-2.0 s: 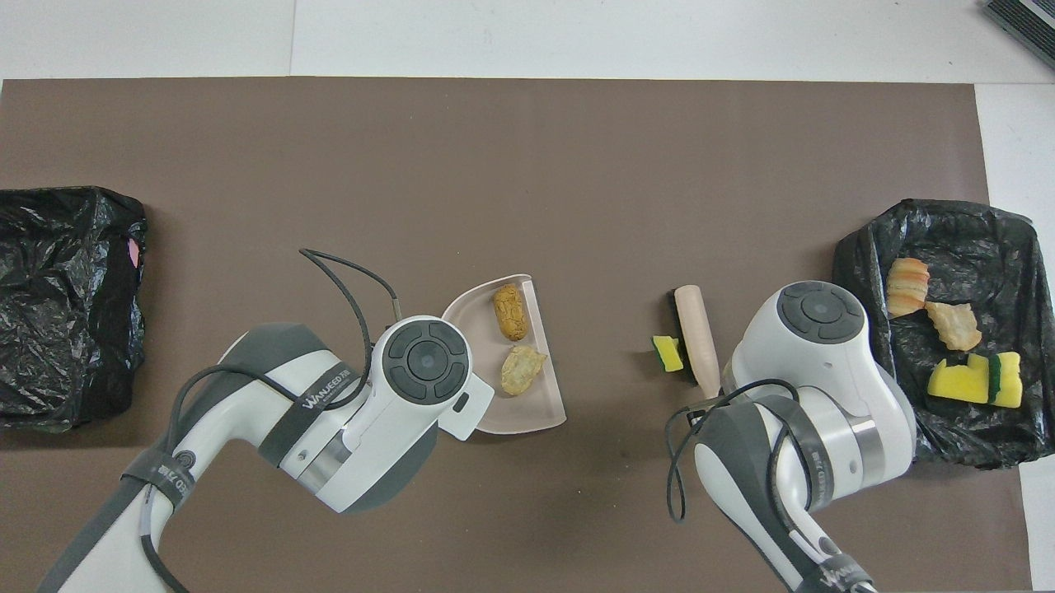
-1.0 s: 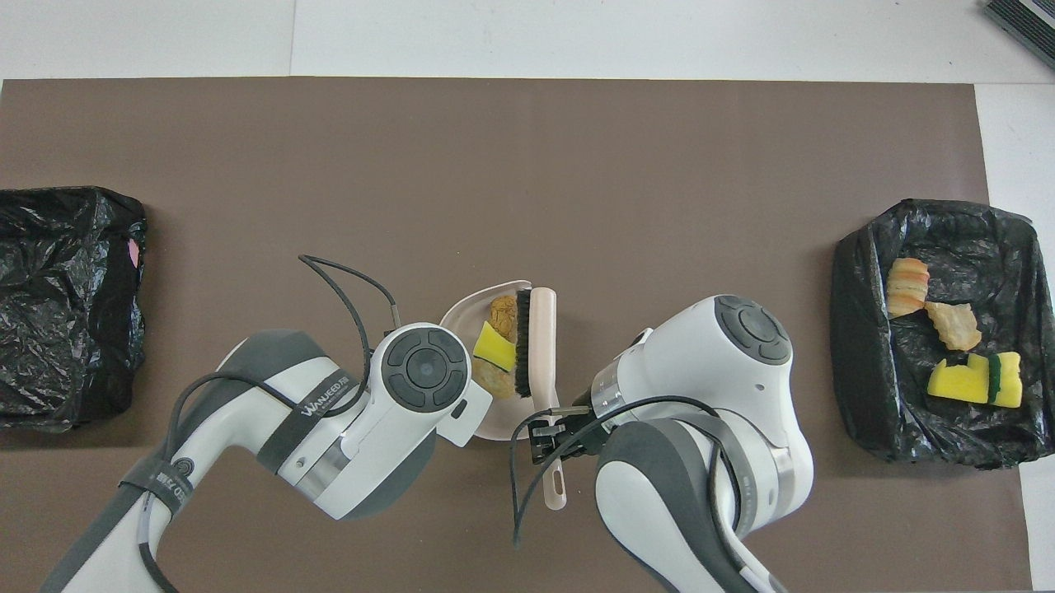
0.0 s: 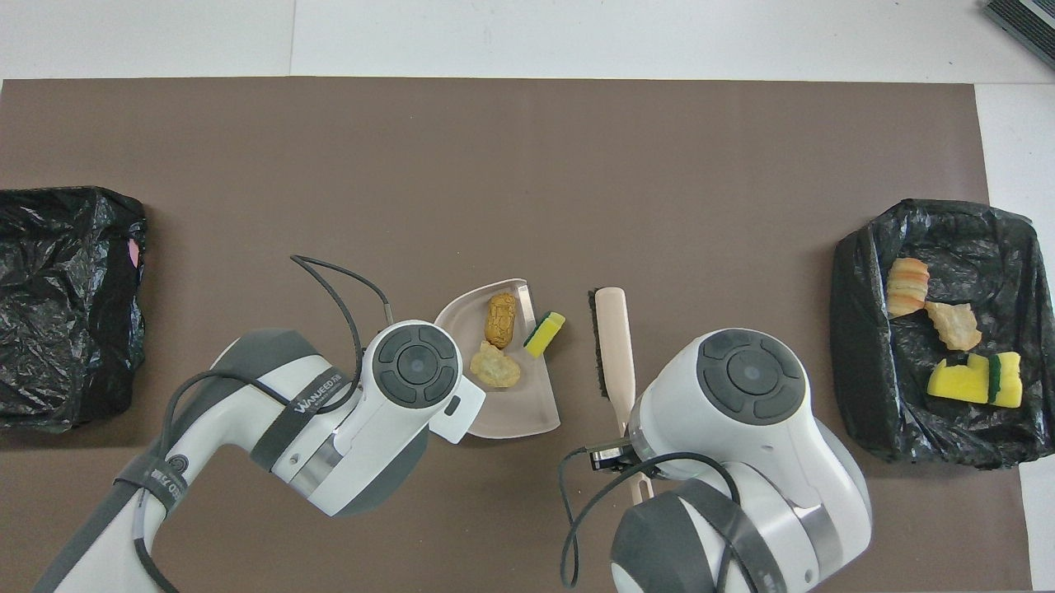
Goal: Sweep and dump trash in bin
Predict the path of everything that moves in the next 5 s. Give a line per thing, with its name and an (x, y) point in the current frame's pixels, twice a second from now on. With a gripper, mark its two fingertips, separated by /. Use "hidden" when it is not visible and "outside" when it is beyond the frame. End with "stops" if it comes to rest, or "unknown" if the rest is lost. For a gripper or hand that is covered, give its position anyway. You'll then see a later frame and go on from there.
beige dustpan: (486, 361) (481, 359) (481, 359) (466, 336) (438, 317) (265, 236) (59, 249) hidden hidden hidden hidden
beige hand brush: (622, 392) (551, 423) (551, 435) (580, 442) (565, 455) (518, 486) stops
yellow-green sponge: (544, 333) (501, 346) (490, 349) (476, 328) (451, 309) (298, 236) (94, 259) hidden (38, 324) (28, 312) (25, 304)
golden-brown nugget: (501, 318) (488, 316) (486, 316) (470, 295) (444, 274) (279, 188) (81, 198) hidden hidden (0, 262) (1, 264)
pale yellow food piece: (495, 366) (475, 371) (465, 370) (451, 354) (425, 338) (252, 264) (33, 270) hidden hidden hidden hidden
robot's left gripper: (396, 394)/(392, 373) (393, 393)/(388, 372) (395, 391)/(390, 370) (377, 375)/(371, 355) (290, 324)/(281, 301) (120, 283)/(112, 257) outside outside outside outside outside
robot's right gripper: (648, 431)/(630, 436) (582, 475)/(565, 480) (590, 494)/(572, 499) (595, 507)/(575, 507) (565, 539)/(545, 540) (527, 552)/(508, 553) (536, 547)/(518, 548) (542, 544)/(507, 546) (542, 515)/(478, 519) (618, 400)/(551, 396) (693, 324)/(622, 318)

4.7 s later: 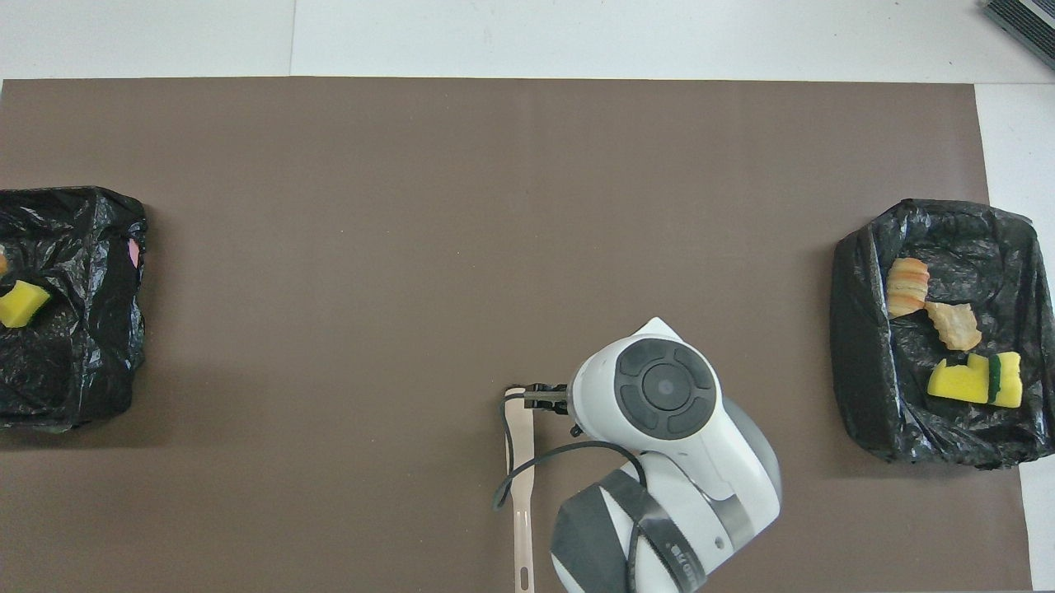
beige dustpan: hidden hidden hidden (85, 227) (257, 200) (390, 188) (469, 180) (506, 192) (521, 201) (512, 201) (509, 201)
robot's left gripper: outside outside outside outside (204, 285)/(181, 270) (379, 265)/(355, 261) (465, 254)/(443, 252) (505, 274)/(484, 273) (519, 279)/(498, 278) (508, 272)/(486, 269) (520, 262)/(465, 256)
robot's right gripper: (642, 366)/(573, 360) (747, 300)/(673, 293) (914, 286)/(828, 276) outside/(979, 301) outside/(1009, 314) outside/(1011, 318) stops

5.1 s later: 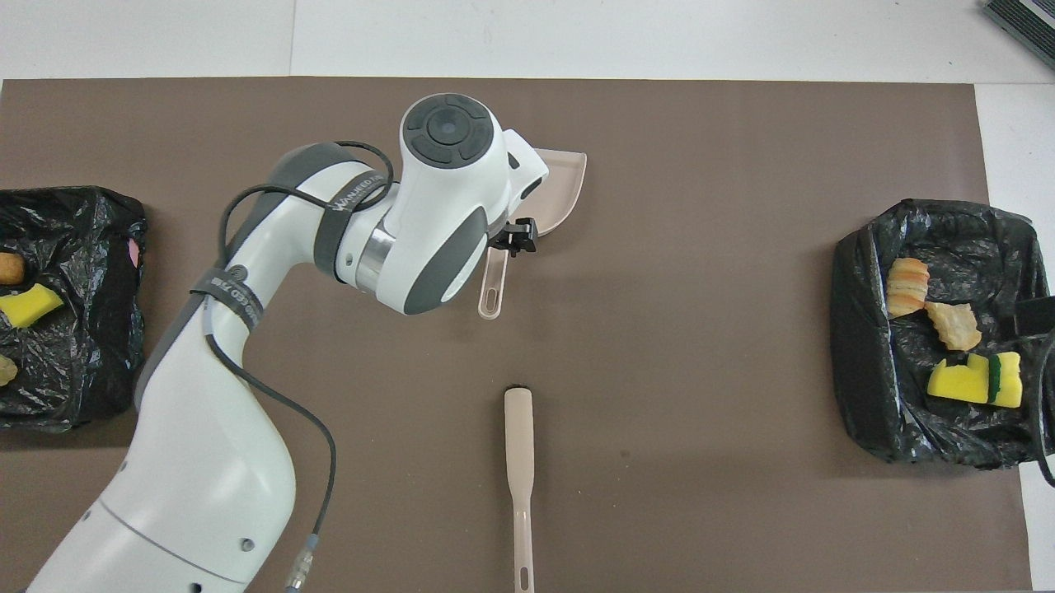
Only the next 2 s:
robot's left gripper: (509, 247)/(446, 243) (350, 232)/(270, 232) (191, 297)/(88, 292) (59, 318)/outside (47, 292)/outside

